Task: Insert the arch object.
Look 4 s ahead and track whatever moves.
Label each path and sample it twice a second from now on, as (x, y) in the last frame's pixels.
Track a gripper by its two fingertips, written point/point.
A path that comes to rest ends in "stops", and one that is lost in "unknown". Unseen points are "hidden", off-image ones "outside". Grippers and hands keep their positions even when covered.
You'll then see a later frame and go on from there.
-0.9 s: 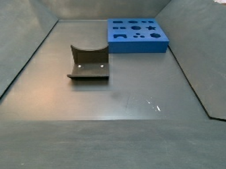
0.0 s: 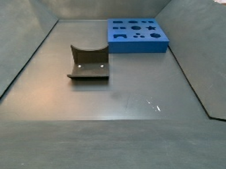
orange arch block: hidden hidden hidden (119, 1) (118, 12) (119, 15) (120, 20) (121, 24) (121, 27)
robot gripper: outside outside outside outside (118, 6)/(118, 4) (119, 10)/(119, 7) (120, 16)/(120, 13) (121, 19)/(121, 17) (121, 22)/(121, 19)

